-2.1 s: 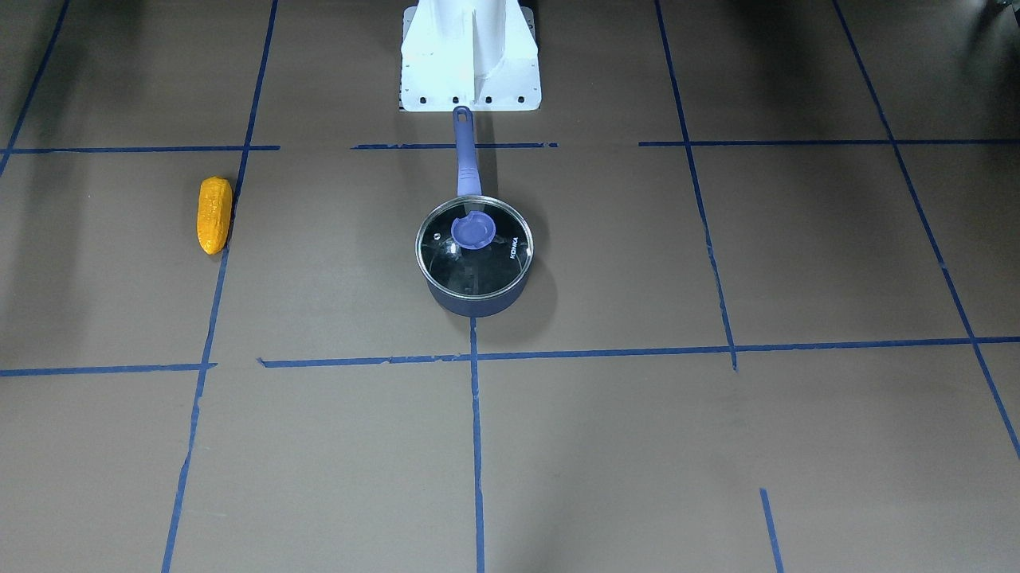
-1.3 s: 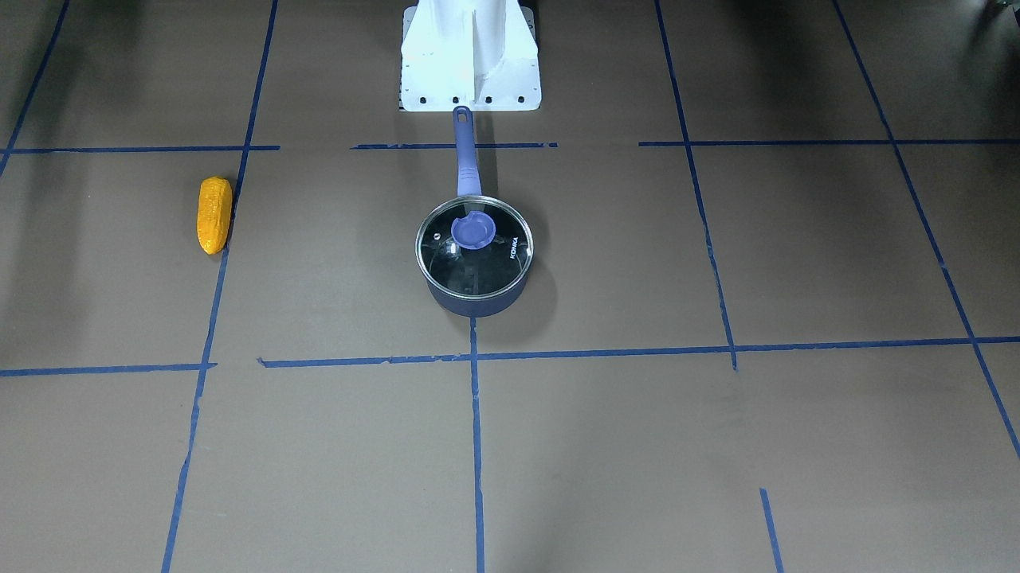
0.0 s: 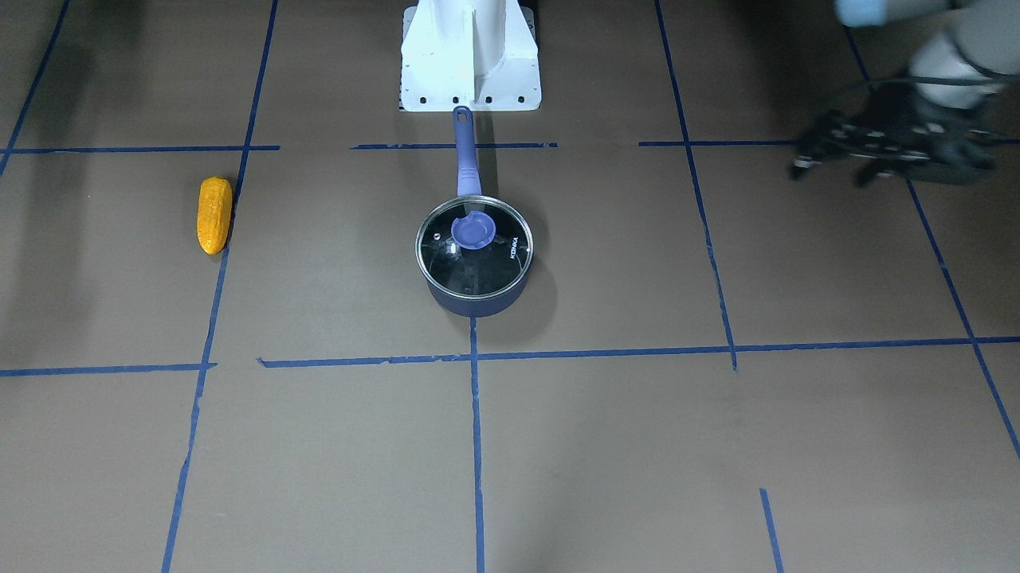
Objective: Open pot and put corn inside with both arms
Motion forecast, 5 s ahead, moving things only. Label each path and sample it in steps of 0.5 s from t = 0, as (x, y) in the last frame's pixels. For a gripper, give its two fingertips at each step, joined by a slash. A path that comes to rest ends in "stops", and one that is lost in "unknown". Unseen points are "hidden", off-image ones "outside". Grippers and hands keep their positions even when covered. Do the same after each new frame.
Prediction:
glass lid with blue knob: (473, 245) (473, 245) (473, 245) (473, 245) (473, 245) (473, 245) (472, 245) (471, 245) (495, 237) (554, 219) (616, 223)
robot's left gripper: (850, 185)/(791, 178) (654, 169)/(591, 161) (576, 205)/(511, 201) (526, 235)/(462, 233) (512, 239)/(449, 238) (505, 235)/(444, 234) (501, 236)/(441, 235) (492, 238)/(446, 237) (489, 222)/(444, 220) (565, 204)/(519, 202) (643, 212)/(601, 208)
robot's right gripper: outside outside outside outside outside outside outside outside outside outside (8, 224)/outside

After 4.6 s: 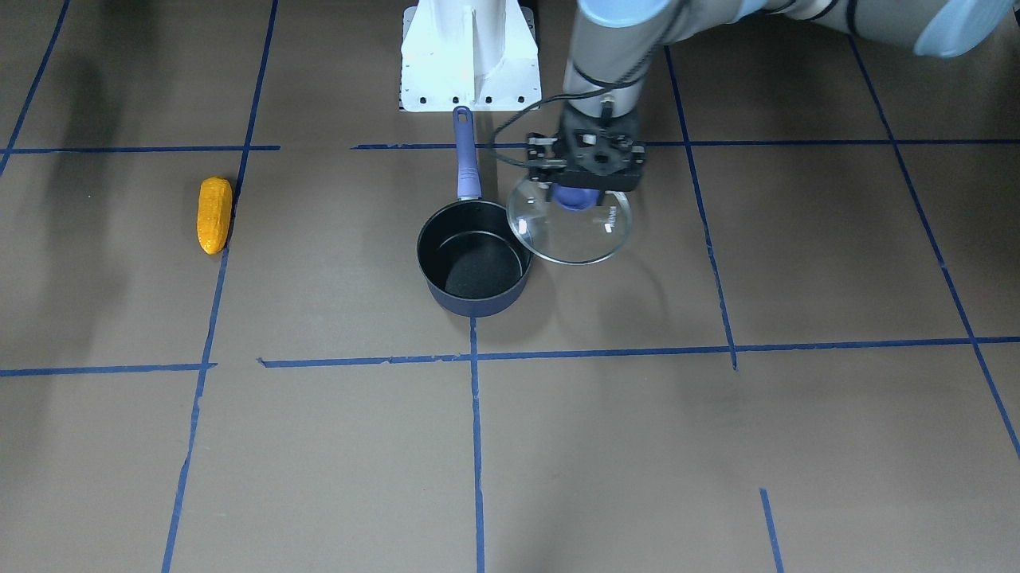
glass lid with blue knob: (569, 215) (632, 226) (642, 246) (643, 256) stops
yellow corn cob: (214, 215) (214, 215) (214, 215) (214, 215) (214, 215) (214, 215) (214, 215) (211, 216) (220, 217) (293, 208) (380, 216)
robot's left gripper: (591, 203)/(546, 200) (654, 215)/(613, 213) (664, 238)/(625, 237) (662, 250)/(624, 248) (666, 239)/(611, 236) (682, 219)/(626, 216) (685, 215)/(629, 213) (685, 214)/(629, 213) (687, 211)/(630, 209) (708, 193)/(651, 190) (712, 186)/(654, 182)
robot's right gripper: outside (10, 225)/outside (12, 224)/outside (14, 222)/outside (54, 222)/outside (167, 229)/(112, 234) (230, 217)/(178, 217) (242, 219)/(195, 217) (237, 222)/(214, 222) (289, 205)/(267, 207) (428, 219)/(403, 218)

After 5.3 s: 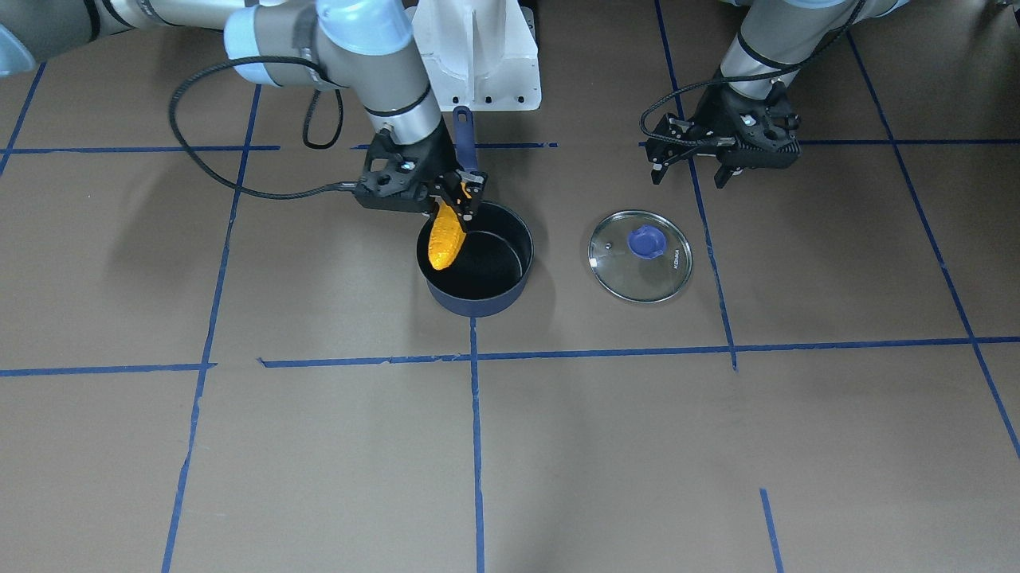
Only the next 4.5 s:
yellow corn cob: (448, 232) (467, 249) (485, 264) (493, 266) stops
robot's left gripper: (711, 186)/(653, 182) (711, 186)/(653, 183) (716, 187)/(659, 183) (818, 189)/(757, 182) (998, 188)/(926, 177) outside outside stops
robot's right gripper: (477, 242)/(453, 239) (491, 250)/(466, 247) (496, 251)/(443, 245) (325, 241)/(267, 237) (68, 228)/(3, 233) outside outside stops

